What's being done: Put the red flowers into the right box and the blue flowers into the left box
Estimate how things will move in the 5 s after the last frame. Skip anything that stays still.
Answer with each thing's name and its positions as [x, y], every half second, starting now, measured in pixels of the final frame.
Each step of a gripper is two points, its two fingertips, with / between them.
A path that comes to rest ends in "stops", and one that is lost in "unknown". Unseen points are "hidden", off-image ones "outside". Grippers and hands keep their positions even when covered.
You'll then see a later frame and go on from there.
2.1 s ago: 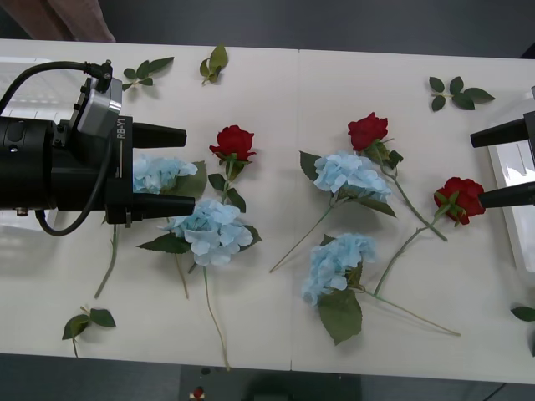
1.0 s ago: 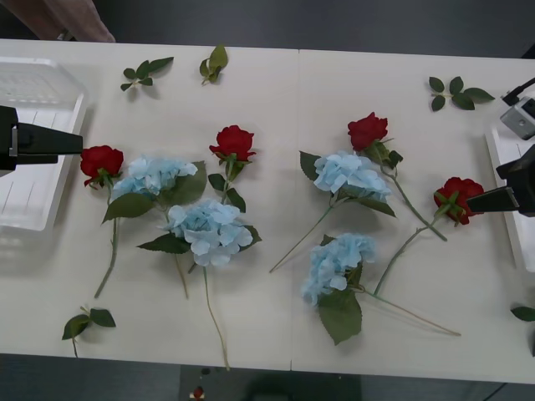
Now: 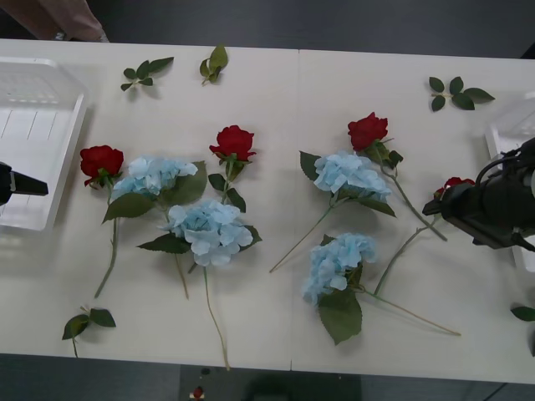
red rose: [438, 220] [438, 220] [438, 220] [438, 220] [452, 213] [474, 203] [497, 192] hidden hidden hidden hidden
red rose: [104, 200] [104, 200] [104, 200] [104, 200] [104, 200] [104, 200] [104, 200] [105, 202] [98, 172] [87, 119] [130, 48]
left gripper: [48, 189]/[7, 199] [69, 174]/[38, 180] [97, 177]/[64, 181] [115, 183]/[81, 186] [123, 186]/[89, 190] [127, 187]/[93, 191] [130, 187]/[97, 192] [117, 190]/[103, 193] [105, 163]/[99, 165] [92, 116]/[86, 119] [124, 27]/[117, 31]
right gripper: [447, 197]/[422, 211] [435, 193]/[410, 202] [436, 198]/[410, 209] [437, 206]/[408, 216] [449, 205]/[425, 215] [471, 200]/[456, 206] [493, 194]/[487, 198] outside outside outside outside

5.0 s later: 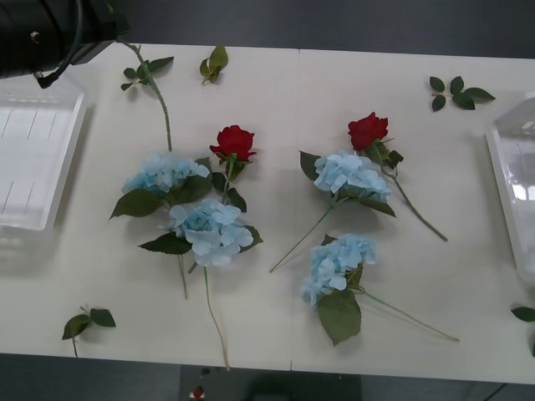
red rose: [130, 48] [255, 38] [382, 29] [445, 36] [458, 40] [457, 39] [457, 39] [462, 39] [471, 38] [483, 30] [507, 4]
left gripper: [124, 27]/[117, 31] outside outside outside outside outside outside outside outside outside [369, 3]/[331, 15]
right gripper: outside outside outside [533, 107]/[528, 132] [524, 93]/[524, 122] [486, 70]/[491, 91] [449, 65]/[453, 72] [442, 66]/[446, 70] [451, 66]/[454, 69] [457, 65]/[461, 68] outside

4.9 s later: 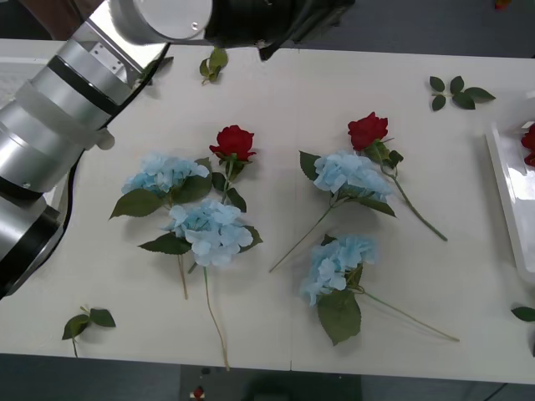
blue hydrangea: [166, 197] [166, 197] [166, 197] [166, 197] [166, 197] [166, 197] [166, 197] [166, 197] [166, 197] [164, 198] [154, 178]
left gripper: [389, 0]/[353, 3] [289, 15]/[246, 63] [222, 114]/[180, 157] [184, 146]/[137, 179] [172, 169]/[123, 196] [179, 184]/[131, 208] [184, 190]/[139, 210] [186, 198]/[143, 215] [179, 206]/[153, 216] [169, 208]/[161, 212] [158, 190]/[153, 192]
right gripper: outside outside outside outside outside outside [451, 122]/[423, 138] [427, 137]/[401, 151] [406, 154]/[382, 166] [403, 162]/[380, 175] [399, 168]/[379, 176]

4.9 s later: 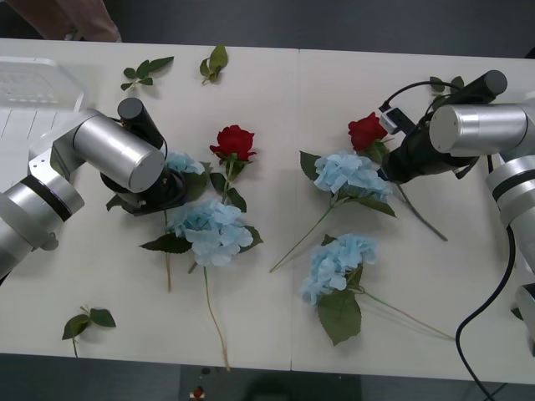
red rose with leaves: [386, 162] [389, 163] [394, 161] [434, 133] [484, 114] hidden hidden hidden hidden hidden hidden
blue hydrangea: [160, 192] [127, 121] [32, 67] hidden hidden [17, 131] [17, 131] [17, 131] hidden hidden [17, 131]
left gripper: [166, 203]/[160, 206] [129, 136]/[123, 138] [30, 86]/[24, 89] outside outside outside outside [30, 126]/[15, 127] [115, 135]/[91, 138] [201, 145]/[167, 148] [222, 159]/[188, 162]
right gripper: [400, 167]/[378, 175] [397, 172]/[386, 177] [398, 174]/[393, 177] [438, 145]/[433, 148] [487, 129]/[482, 132] outside outside outside outside outside [533, 144]/[517, 185]

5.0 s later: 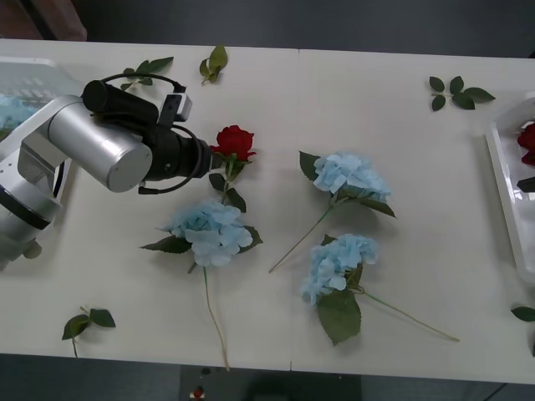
red rose with leaves: [228, 180] [228, 180] [228, 180] [227, 176] [224, 164] [197, 108] [189, 65] [210, 46] [231, 27] [332, 23] [420, 27]
blue hydrangea: [206, 252] [206, 252] [206, 252] [206, 251] [205, 245] [185, 214] [171, 198] [169, 204] [167, 211] stops
left gripper: [223, 160]/[189, 163] [244, 182]/[210, 180] [247, 185]/[218, 182] [232, 180]/[225, 179] [229, 169]/[223, 169] [201, 118]/[195, 117] [193, 73]/[187, 72] [209, 43]/[203, 42] [226, 13]/[219, 12] outside outside
right gripper: [533, 144]/[517, 185] [492, 148]/[482, 198] [444, 173]/[439, 227] [418, 220]/[412, 277] [401, 251]/[394, 299] [395, 256]/[385, 299] [409, 245]/[396, 284] [444, 218]/[430, 257] [478, 192]/[464, 230] [495, 161]/[490, 190] [495, 131]/[495, 151]

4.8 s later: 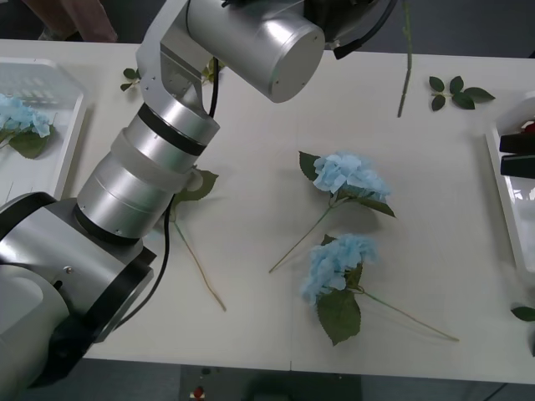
red rose with leaves: [407, 25] [435, 28] [463, 31] [480, 33] [479, 32] [477, 31] [499, 33] hidden hidden hidden hidden
left gripper: outside outside outside outside outside outside outside outside outside [220, 216]/[176, 217] [205, 226]/[165, 228]
right gripper: [500, 144]/[501, 165] [490, 117]/[488, 136] [481, 90]/[475, 106] [470, 72]/[464, 82] [464, 67]/[460, 72] [465, 67]/[461, 70] [487, 70]/[484, 74] outside outside outside outside

